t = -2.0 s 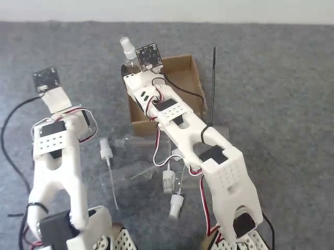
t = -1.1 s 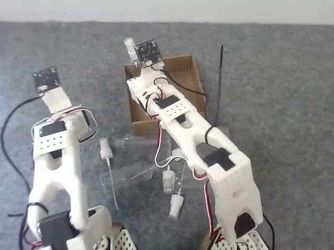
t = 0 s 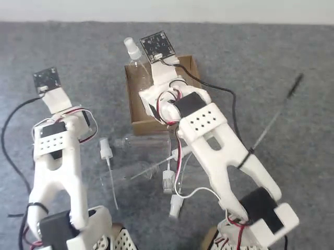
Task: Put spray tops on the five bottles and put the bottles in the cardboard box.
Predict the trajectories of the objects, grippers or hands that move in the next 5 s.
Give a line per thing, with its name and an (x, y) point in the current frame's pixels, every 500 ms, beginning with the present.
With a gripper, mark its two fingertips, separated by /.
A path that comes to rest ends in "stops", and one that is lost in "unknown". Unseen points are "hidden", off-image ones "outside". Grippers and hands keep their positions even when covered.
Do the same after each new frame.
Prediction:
left gripper: (67, 127)/(83, 121) (66, 127)/(82, 122) (63, 128)/(80, 122) (60, 130)/(76, 122) (56, 131)/(72, 122) stops
right gripper: (145, 95)/(166, 87) (159, 117)/(179, 108) (168, 141)/(186, 130) (171, 168)/(186, 155) (173, 196)/(185, 180) (184, 190)/(197, 175) (195, 184)/(209, 170) (205, 181)/(219, 166) (209, 186)/(219, 167) (209, 187)/(216, 167) (205, 187)/(210, 167)

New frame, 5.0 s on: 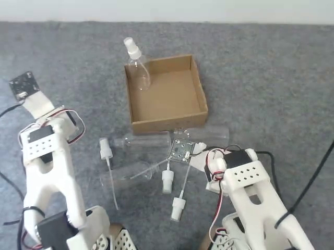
clear plastic bottle: (200, 177) (200, 177) (200, 177) (201, 176) (201, 176) (206, 168) (206, 155) (201, 142) (206, 134) (225, 128) (241, 124)
left gripper: (56, 131)/(72, 122) (56, 131)/(72, 122) (56, 131)/(72, 122) (56, 131)/(72, 122) (56, 131)/(72, 122) (56, 131)/(72, 122) (56, 131)/(72, 122) (56, 131)/(72, 122) (56, 131)/(72, 122) (55, 128)/(71, 119) (52, 115)/(69, 106)
right gripper: (205, 187)/(210, 167) (206, 187)/(211, 167) (207, 187)/(211, 167) (208, 187)/(210, 168) (209, 185)/(211, 168) (208, 178)/(215, 162) (201, 162)/(214, 149) (189, 144)/(207, 133) (189, 132)/(211, 124) (210, 118)/(234, 116) (226, 112)/(250, 116)

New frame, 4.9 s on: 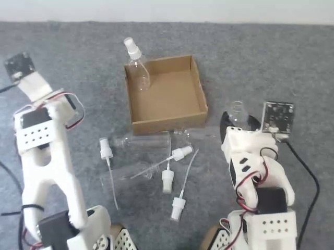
clear plastic bottle: (241, 124) (244, 124) (262, 126) (274, 126) (279, 127) (279, 127) (279, 127) (279, 127) (279, 126) (278, 125) (276, 125)
clear plastic bottle: (202, 136) (202, 136) (202, 136) (202, 136) (202, 136) (202, 136) (202, 137) (202, 138) (202, 139) (202, 141) (201, 143)
left gripper: (54, 117)/(70, 108) (46, 108)/(64, 98) (85, 99)/(107, 98) (128, 125)/(145, 133) (163, 141)/(174, 155) (172, 143)/(182, 157) (176, 145)/(184, 160) (178, 146)/(185, 161) (178, 147)/(184, 158) (177, 134)/(183, 144) (175, 119)/(182, 127)
right gripper: (225, 112)/(249, 116) (229, 112)/(253, 116) (249, 111)/(275, 118) (265, 109)/(289, 120) (271, 109)/(295, 120) (271, 109)/(295, 120) (271, 109)/(295, 120) (271, 109)/(295, 120) (270, 109)/(294, 120) (269, 109)/(292, 119) (267, 109)/(290, 118)

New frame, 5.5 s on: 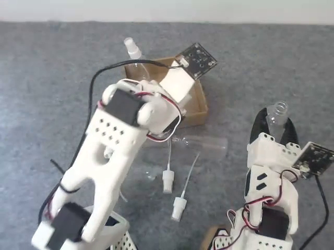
clear plastic bottle: (275, 124) (259, 122) (229, 124) (201, 131) (177, 139) (167, 145) (165, 146) (164, 147) (166, 146) stops
white spray top with tube: (173, 109) (166, 98) (154, 87) (133, 83) (122, 86) (121, 93) (129, 99) (139, 105) (152, 115) (160, 132) (162, 135)
left gripper: (173, 103)/(181, 110) (164, 92)/(178, 99) (147, 81)/(168, 87) (124, 75)/(144, 78) (110, 79)/(131, 80) (108, 87)/(129, 88) (117, 93)/(137, 94) (128, 97)/(147, 99) (142, 107)/(160, 110) (148, 111)/(173, 120) (143, 112)/(169, 121)
right gripper: (265, 108)/(289, 118) (247, 108)/(271, 115) (213, 115)/(239, 114) (183, 124)/(207, 116) (159, 135)/(181, 122) (150, 142)/(171, 127) (147, 145)/(168, 129) (146, 147)/(167, 130) (149, 146)/(169, 129) stops

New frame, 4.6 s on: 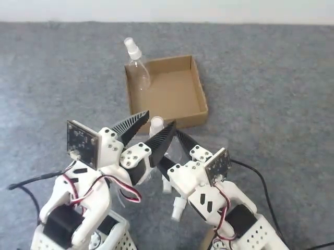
clear plastic bottle: (167, 146) (167, 145) (167, 145) (167, 144) (167, 142) (164, 141) (166, 143) (164, 143) (165, 142) (172, 137) (170, 121)
white spray top with tube: (161, 135) (162, 135) (162, 135) (163, 136) (166, 138) (164, 139) (166, 139) (164, 140) (165, 140) (171, 135) (169, 119)
left gripper: (149, 111)/(175, 121) (141, 112)/(167, 121) (134, 114)/(159, 120) (130, 116)/(153, 120) (134, 118)/(157, 124) (129, 118)/(152, 123) (132, 118)/(155, 124) (109, 113)/(133, 116) (72, 117)/(96, 112) (62, 126)/(84, 119) (63, 127)/(85, 120)
right gripper: (150, 145)/(170, 128) (150, 144)/(170, 128) (150, 143)/(170, 127) (150, 143)/(171, 127) (152, 144)/(173, 127) (150, 143)/(171, 128) (153, 145)/(173, 128) (151, 145)/(171, 130) (152, 144)/(173, 129) (158, 139)/(180, 123) (154, 122)/(179, 105)

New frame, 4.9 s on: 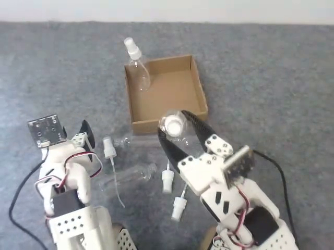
clear plastic bottle: (174, 127) (157, 104) (145, 95) (142, 92) (139, 89) (138, 87) (137, 85) (138, 86) (139, 86) stops
white spray top with tube: (174, 126) (152, 99) (139, 87) (137, 83) (135, 79) (135, 76) (135, 74) (136, 75) (139, 75) (141, 76) (140, 78)
right gripper: (159, 128)/(183, 110) (138, 104)/(163, 88) (127, 93)/(150, 80) (126, 88)/(148, 78) (125, 83)/(146, 77) (125, 81)/(146, 75) (124, 80)/(146, 75) (125, 81)/(149, 76) (128, 85)/(151, 79) (131, 89)/(153, 83) (135, 94)/(156, 87)

